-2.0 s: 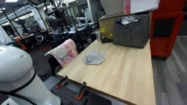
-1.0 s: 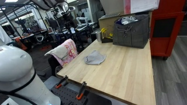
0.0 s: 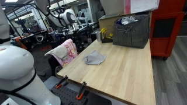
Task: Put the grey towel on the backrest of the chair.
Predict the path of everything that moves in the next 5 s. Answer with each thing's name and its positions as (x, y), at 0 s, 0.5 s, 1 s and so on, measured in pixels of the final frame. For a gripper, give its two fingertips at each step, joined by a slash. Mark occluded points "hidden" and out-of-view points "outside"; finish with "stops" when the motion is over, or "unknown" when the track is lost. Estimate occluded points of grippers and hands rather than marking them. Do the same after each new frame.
gripper: (83, 46)/(77, 46) (84, 47)/(79, 47) (86, 50)/(81, 50) (89, 51)/(83, 51) (88, 51)/(83, 51) (87, 51)/(82, 51) (87, 52)/(82, 52) (86, 56)/(81, 56) (86, 56)/(81, 56) (87, 57)/(82, 57) (86, 58)/(83, 58)

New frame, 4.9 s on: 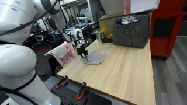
grey towel: (95, 58) (94, 58) (92, 57) (89, 55) (87, 52) (81, 49) (75, 47) (68, 44) (62, 44) (58, 47) (58, 49)
gripper: (86, 58)/(83, 58) (84, 58)/(84, 58) (82, 52)/(82, 52) (80, 46)/(80, 46) (78, 41)/(78, 41) (74, 36)/(74, 36) (69, 33)/(69, 33) (62, 31)/(62, 32) (53, 32)/(53, 32) (44, 37)/(44, 37) (43, 37)/(40, 39)

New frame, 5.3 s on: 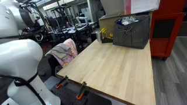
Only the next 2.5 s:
gripper: (46, 34)/(41, 36) (57, 31)/(53, 34) (66, 32)/(61, 34) (67, 36)/(63, 38) (69, 42)/(64, 44) (75, 47)/(70, 50)

